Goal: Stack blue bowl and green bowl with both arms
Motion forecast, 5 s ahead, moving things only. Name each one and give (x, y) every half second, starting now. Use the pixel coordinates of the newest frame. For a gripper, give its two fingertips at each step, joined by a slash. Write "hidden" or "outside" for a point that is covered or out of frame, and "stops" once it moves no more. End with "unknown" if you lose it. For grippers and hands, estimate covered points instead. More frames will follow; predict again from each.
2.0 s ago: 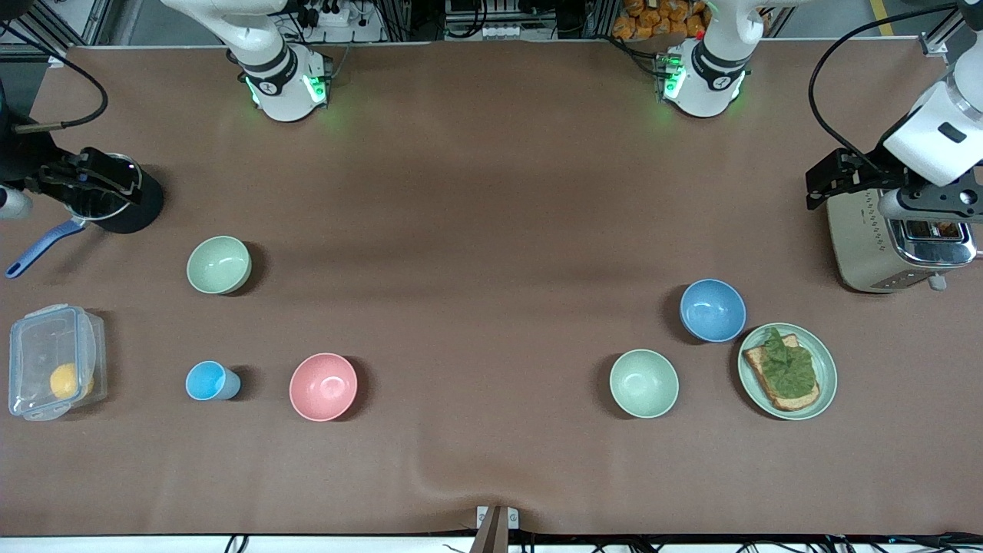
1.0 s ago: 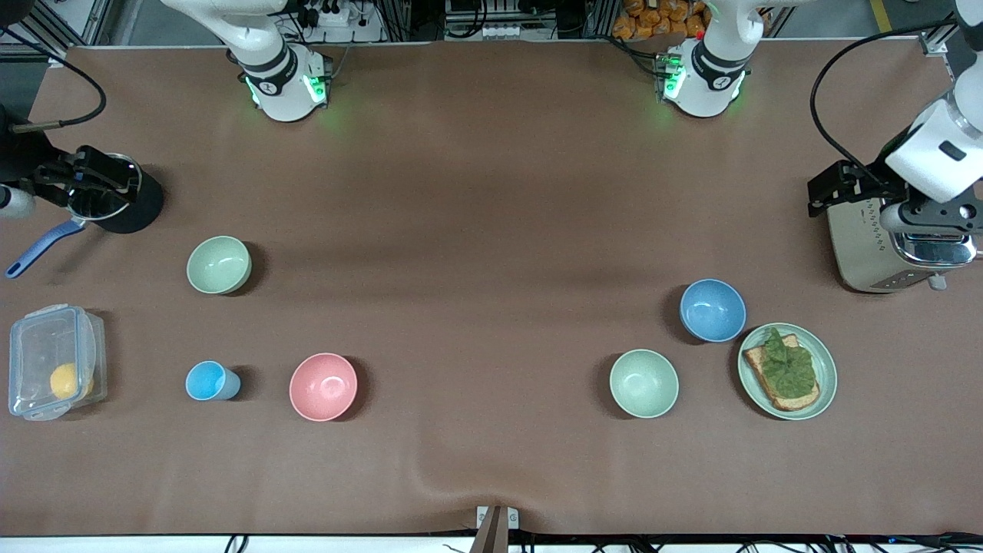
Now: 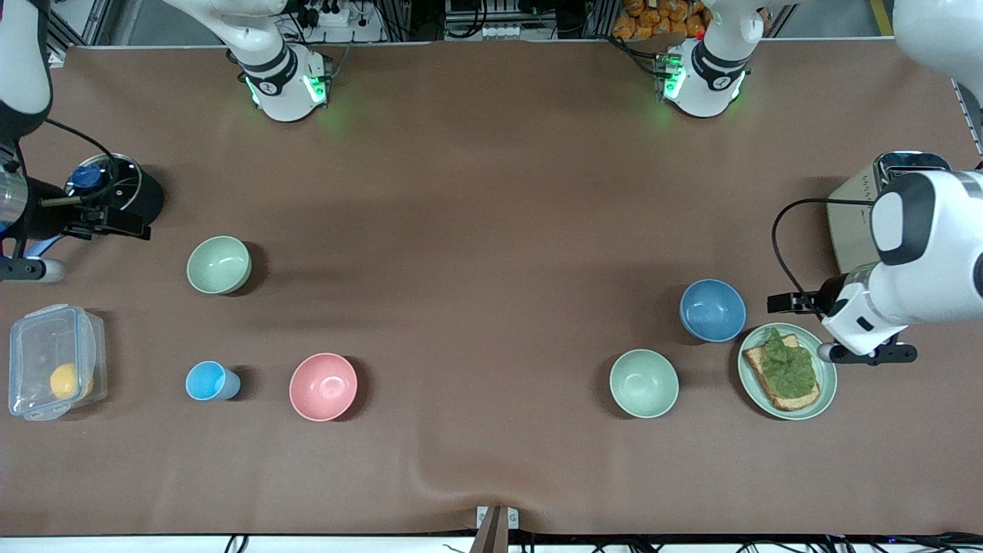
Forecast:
green bowl: (218, 264) (218, 264) (218, 264) (218, 264) (219, 264) (219, 264) (224, 263) (239, 260) (253, 257) (309, 248) (381, 236)
blue bowl: (713, 310) (713, 310) (713, 310) (715, 312) (721, 317) (727, 322) (744, 326) (781, 327) (818, 328) (837, 323) (849, 316)
robot's left gripper: (772, 308)/(820, 307) (739, 311)/(784, 311) (717, 313)/(757, 314) (708, 311)/(746, 312) (718, 311)/(729, 311) (736, 319)/(738, 319) (759, 325)/(761, 325) (793, 330)/(795, 329) (821, 321)/(822, 319) (841, 300)/(842, 298) (851, 297)/(852, 296)
robot's right gripper: (93, 233)/(147, 233) (105, 239)/(153, 242) (126, 249)/(169, 254) (139, 254)/(179, 260) (166, 265)/(204, 267) (179, 272)/(214, 273) (193, 272)/(205, 272) (191, 265)/(193, 265) (217, 258)/(218, 258) (284, 240)/(285, 241) (356, 228)/(357, 229)

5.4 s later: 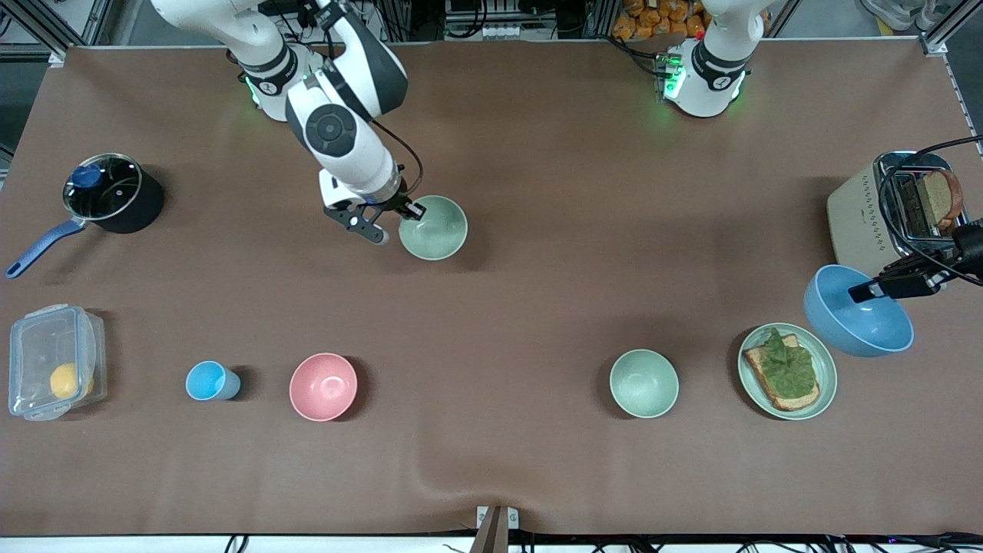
green bowl: (433, 227) (449, 229) (466, 230) stops
blue bowl: (859, 310) (887, 307) (915, 303) (894, 291) (830, 273) (659, 237) (583, 211) (533, 204) (506, 210) (489, 216) (478, 220)
robot's left gripper: (853, 297)/(853, 296) (851, 298)/(851, 297) (906, 290)/(904, 289) (917, 288)/(915, 287) (823, 267)/(823, 266) (672, 234)/(674, 233) (597, 208)/(599, 208) (555, 204)/(557, 203) (526, 203)/(528, 203) (511, 211)/(513, 211) (499, 215)/(501, 214)
robot's right gripper: (406, 214)/(407, 215) (443, 211)/(444, 212) (451, 217)/(452, 217) (443, 213)/(459, 222) (431, 203)/(456, 232) (416, 236)/(432, 270) (435, 238)/(448, 272) stops

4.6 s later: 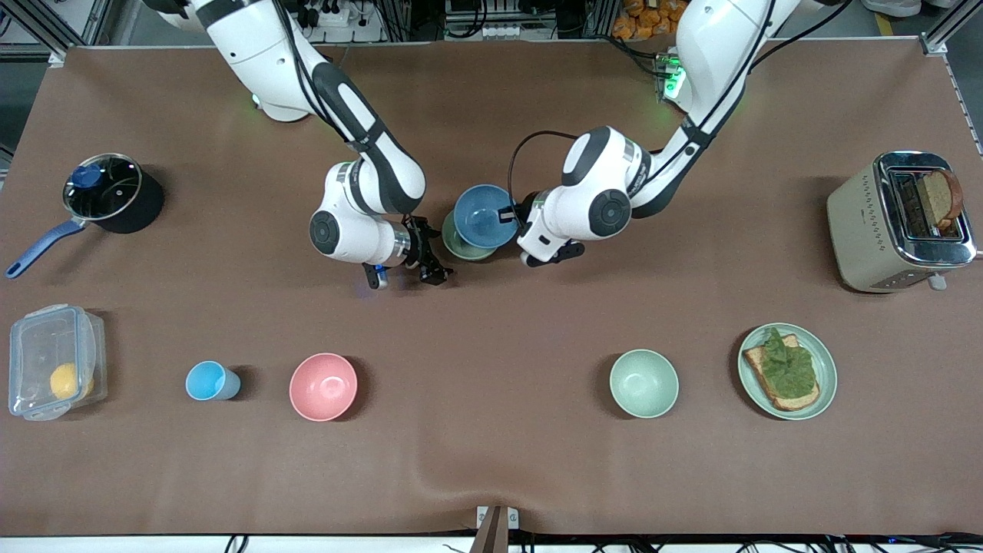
robot's left gripper: (508, 211)/(510, 210) (498, 215)/(500, 215) (489, 221)/(506, 218) (486, 223)/(525, 216) (549, 219)/(593, 209) (628, 227)/(678, 208) (718, 243)/(774, 225) (785, 262)/(848, 257) (865, 261)/(939, 256) (899, 219)/(980, 207) (895, 203)/(959, 199)
robot's right gripper: (438, 236)/(449, 271) (438, 236)/(450, 270) (438, 236)/(450, 270) (437, 237)/(450, 270) (420, 237)/(435, 271) (370, 227)/(390, 261) (304, 221)/(331, 252) (199, 228)/(235, 255) (139, 227)/(187, 242) (90, 205)/(145, 212) (61, 210)/(123, 206)

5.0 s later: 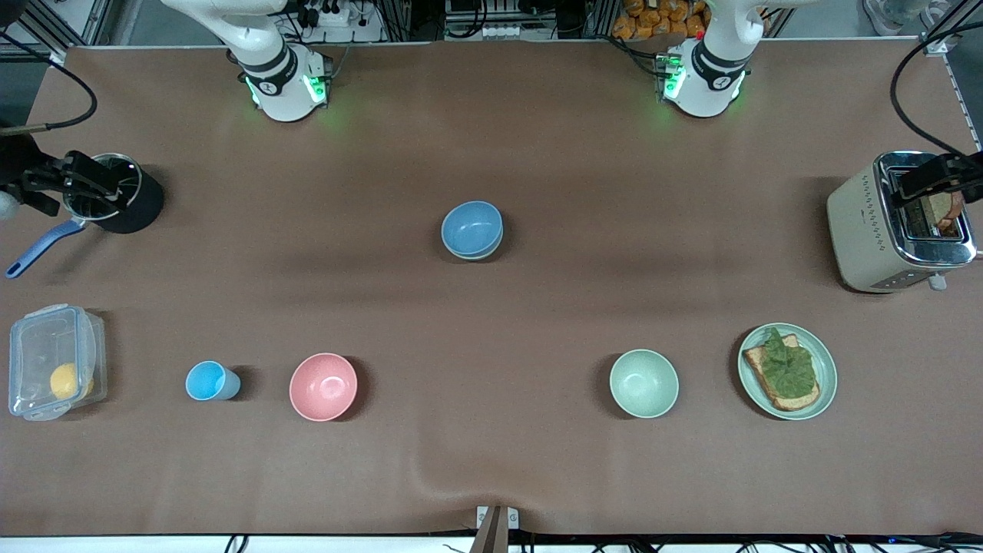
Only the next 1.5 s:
robot's left gripper: (894, 203)/(959, 199) (823, 202)/(888, 214) (817, 204)/(881, 211) (816, 206)/(880, 207)

